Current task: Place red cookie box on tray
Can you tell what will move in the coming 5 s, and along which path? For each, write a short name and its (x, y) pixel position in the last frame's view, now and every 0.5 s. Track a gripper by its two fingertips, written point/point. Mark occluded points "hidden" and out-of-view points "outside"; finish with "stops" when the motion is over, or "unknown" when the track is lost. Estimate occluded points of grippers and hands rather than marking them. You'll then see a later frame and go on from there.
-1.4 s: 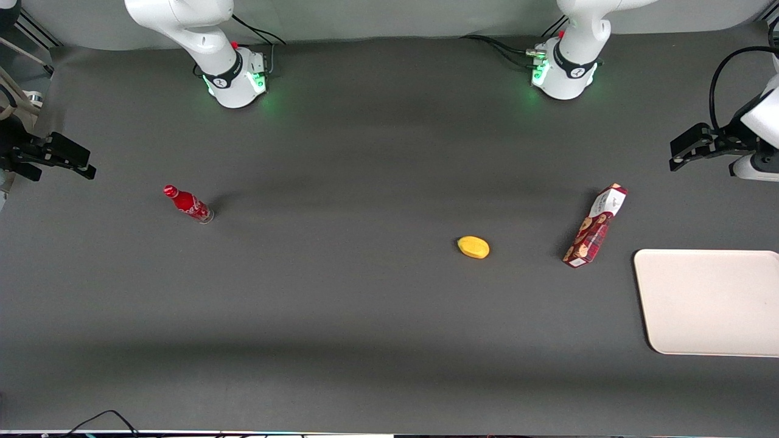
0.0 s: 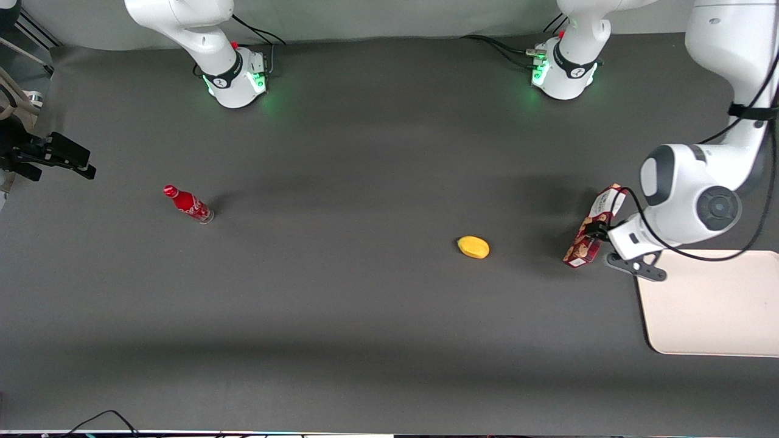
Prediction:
red cookie box: (595, 226) (595, 226) (595, 226) (597, 227) (609, 235) (692, 255) (765, 291) (777, 302) stops
gripper: (585, 238)/(619, 250) (576, 224)/(607, 237) (582, 229)/(600, 238) (591, 232)/(594, 233) (601, 240)/(603, 241) (684, 261)/(687, 262) (766, 296)/(769, 297) outside outside (778, 314)/outside outside

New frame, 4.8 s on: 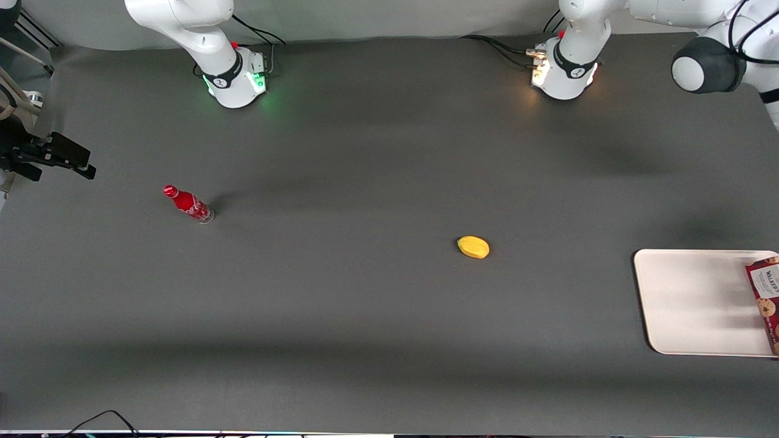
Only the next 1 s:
gripper: (778, 313)/outside (769, 287)/outside (693, 231)/(741, 231)

